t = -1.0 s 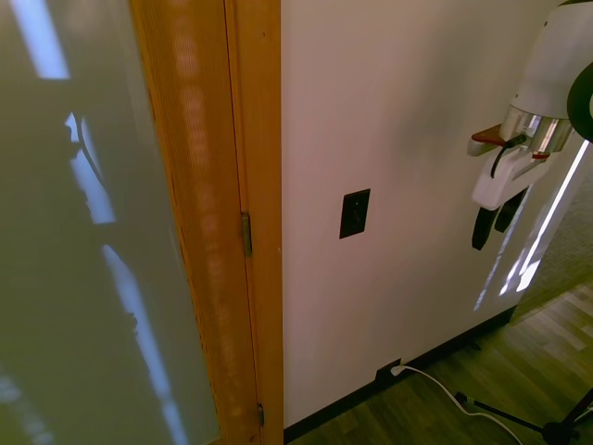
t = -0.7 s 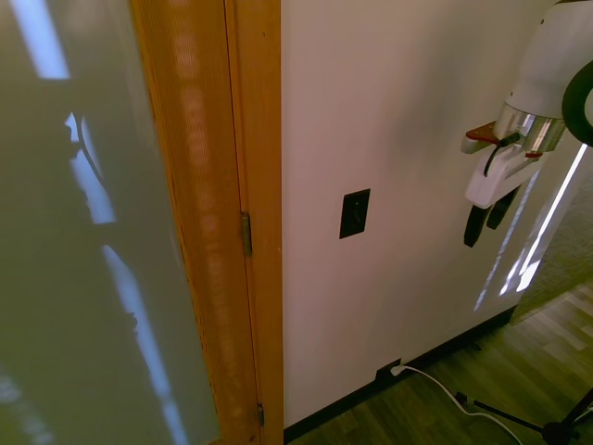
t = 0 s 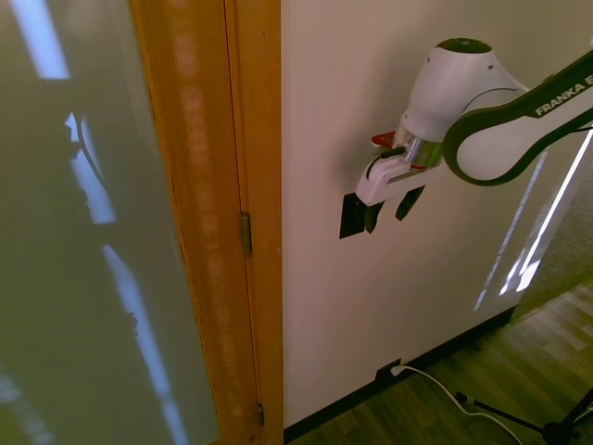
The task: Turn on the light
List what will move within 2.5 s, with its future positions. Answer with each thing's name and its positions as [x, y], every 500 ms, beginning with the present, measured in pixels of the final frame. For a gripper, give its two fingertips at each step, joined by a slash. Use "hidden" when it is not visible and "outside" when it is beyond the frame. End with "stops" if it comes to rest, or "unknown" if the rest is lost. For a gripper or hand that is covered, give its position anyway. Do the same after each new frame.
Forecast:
robot gripper: [369, 232]/[398, 220] [351, 228]/[384, 218] [347, 230]/[380, 221] [347, 231]/[372, 224] [352, 227]/[362, 225] [355, 223]/[359, 222]

